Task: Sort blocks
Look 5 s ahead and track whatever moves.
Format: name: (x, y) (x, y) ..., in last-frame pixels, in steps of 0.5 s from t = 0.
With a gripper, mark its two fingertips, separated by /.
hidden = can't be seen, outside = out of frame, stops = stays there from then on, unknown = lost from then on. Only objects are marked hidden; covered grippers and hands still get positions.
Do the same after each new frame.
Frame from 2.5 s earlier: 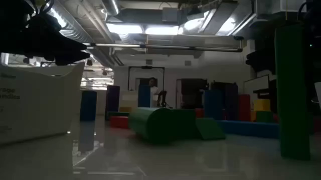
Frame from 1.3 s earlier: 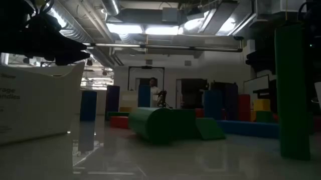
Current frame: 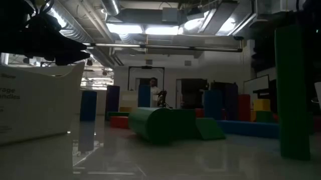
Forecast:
yellow block: (262, 106) (262, 106) (262, 106) (262, 106) (262, 106) (262, 106) (262, 106) (262, 106) (262, 106) (263, 101) (270, 79)
robot's right gripper: (253, 48)/(252, 54) (251, 66)/(252, 71) (250, 75)/(254, 78) (255, 92)/(260, 92) (256, 93)/(263, 93) (256, 93)/(263, 93) (256, 93)/(263, 93) (256, 93)/(264, 93) (256, 94)/(264, 94) (256, 103)/(264, 103) (255, 100)/(261, 101)

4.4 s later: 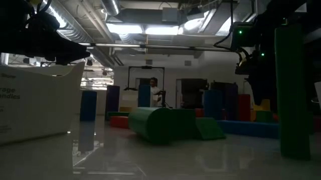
yellow block: (262, 106) (269, 83) (275, 61) (305, 48) hidden hidden hidden hidden hidden hidden hidden
robot's left gripper: (89, 54)/(85, 50) (89, 54)/(85, 50) (89, 54)/(85, 50) (89, 54)/(85, 50) (89, 54)/(85, 50) (88, 56)/(85, 48) (91, 32)/(87, 21) (109, 53)/(106, 44) (121, 71)/(120, 67) (116, 89)/(116, 86) (110, 99)/(110, 98)
robot's right gripper: (257, 102)/(265, 102) (257, 102)/(263, 103) (254, 65)/(260, 69) (318, 27)/(319, 34) outside outside outside (296, 24)/(294, 31) (284, 18)/(284, 27) (281, 18)/(282, 27) (279, 18)/(279, 26)

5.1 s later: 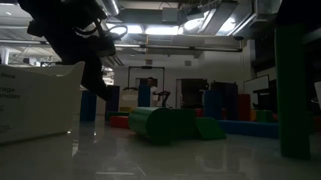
tall purple block: (112, 103) (112, 103) (128, 76) hidden hidden hidden hidden hidden hidden hidden hidden
tall green block: (292, 93) (292, 93) (292, 93) (292, 93) (292, 93) (292, 93) (292, 93) (292, 93) (292, 93) (269, 73) (209, 30)
robot's left gripper: (109, 102)/(109, 101) (112, 102)/(112, 102) (127, 82)/(127, 82) outside outside outside outside outside outside outside outside
robot's right gripper: (279, 17)/(278, 26) outside/(259, 1) (273, 9)/(258, 21) (289, 12)/(257, 30) outside/(251, 11) outside/(253, 10) outside/(260, 7) outside outside/(264, 40) (301, 67)/(271, 68) outside

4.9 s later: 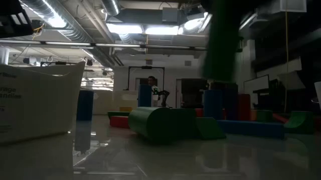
tall green block: (223, 34) (150, 15) (140, 60) hidden hidden hidden hidden hidden hidden hidden hidden
blue cylinder block: (85, 105) (85, 105) (85, 105) (85, 105) (85, 105) (85, 105) (85, 105) (85, 105) (85, 105) (85, 105) (89, 92)
robot's left gripper: outside (44, 30)/(26, 8) (75, 47)/(66, 38) (88, 60)/(84, 54) (94, 63)/(92, 57) (89, 54)/(86, 48) (103, 49)/(102, 47) (101, 72)/(100, 68) (92, 89)/(89, 88) (87, 99)/(83, 100) (88, 100)/(86, 100)
robot's right gripper: outside/(216, 4) (148, 9)/(146, 10) (138, 56)/(138, 56) (140, 83)/(141, 82) (143, 82)/(144, 81) (149, 67)/(150, 66) (182, 38)/(182, 38) (202, 17)/(201, 20) (204, 0)/(202, 4) stops

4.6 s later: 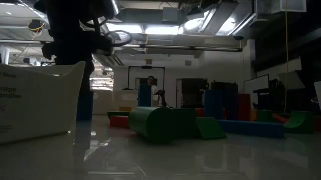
blue cylinder block: (85, 105) (90, 89) (96, 72) (99, 63) (97, 66) (95, 78) hidden hidden hidden hidden hidden
robot's left gripper: (87, 99)/(84, 100) (88, 99)/(87, 100) (105, 76)/(104, 75) (93, 53)/(94, 53) (95, 61)/(97, 62) (94, 78)/(96, 80) (91, 84)/(94, 89) (102, 69)/(107, 71) (110, 57)/(112, 54) (113, 44)/(114, 36) (110, 35)/(109, 25)
robot's right gripper: outside/(202, 3) (207, 1)/(205, 5) (209, 13)/(207, 16) (192, 42)/(190, 45) (186, 45)/(183, 48) (206, 23)/(201, 28) (181, 33)/(179, 36) (156, 47)/(155, 49) (156, 50)/(155, 52) (150, 70)/(147, 69) (147, 82)/(145, 81)

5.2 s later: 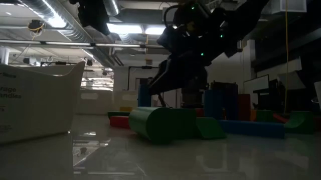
blue rectangular block: (145, 102) (143, 102) (140, 101) (123, 71) (114, 52) (108, 41) (105, 32) (103, 26) (103, 21) (102, 17) hidden
robot's left gripper: (108, 33)/(107, 22) (110, 45)/(108, 34) (109, 48)/(107, 36) (91, 55)/(90, 45) (69, 53)/(65, 45) (72, 53)/(69, 45) (77, 52)/(75, 44) (93, 44)/(92, 36) (104, 38)/(103, 30) (103, 35)/(103, 34) (104, 37)/(104, 36)
robot's right gripper: (146, 87)/(143, 86) (144, 92)/(142, 91) (138, 88)/(137, 88) (120, 58)/(120, 59) (111, 37)/(112, 38) (108, 27)/(108, 29) (104, 17)/(104, 19) (102, 11)/(103, 14) (100, 3)/(101, 6) (100, 3)/(101, 6) (101, 9)/(104, 15)

